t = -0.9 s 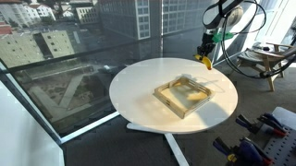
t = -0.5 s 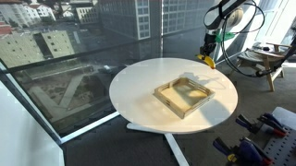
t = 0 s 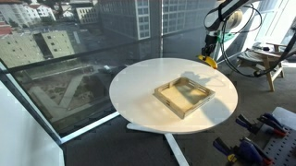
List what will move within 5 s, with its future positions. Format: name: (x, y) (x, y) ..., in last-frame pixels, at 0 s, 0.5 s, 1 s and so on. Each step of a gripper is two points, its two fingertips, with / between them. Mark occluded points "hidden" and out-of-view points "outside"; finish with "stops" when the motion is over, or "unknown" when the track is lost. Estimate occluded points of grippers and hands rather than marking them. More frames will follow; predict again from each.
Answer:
yellow banana: (209, 61) (211, 63) (212, 67) (212, 70) (211, 74) (210, 75) (209, 77) (207, 80) stops
gripper: (208, 59)/(204, 60) (209, 61)/(207, 63) (210, 64)/(208, 66) (210, 68)/(208, 70) (209, 72)/(207, 74) (208, 72)/(206, 74) (208, 71)/(204, 74) (209, 69)/(204, 73) (208, 67)/(203, 71) (208, 64)/(200, 68) (209, 63)/(200, 67)

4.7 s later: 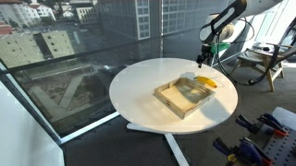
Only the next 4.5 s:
gripper: (208, 64)/(200, 67) (209, 63)/(200, 67) (209, 63)/(199, 67) (207, 64)/(197, 67) (207, 61)/(196, 65) (208, 56)/(197, 59) (209, 53)/(198, 56) (213, 52)/(203, 55) (218, 52)/(207, 56) (219, 52)/(208, 56)

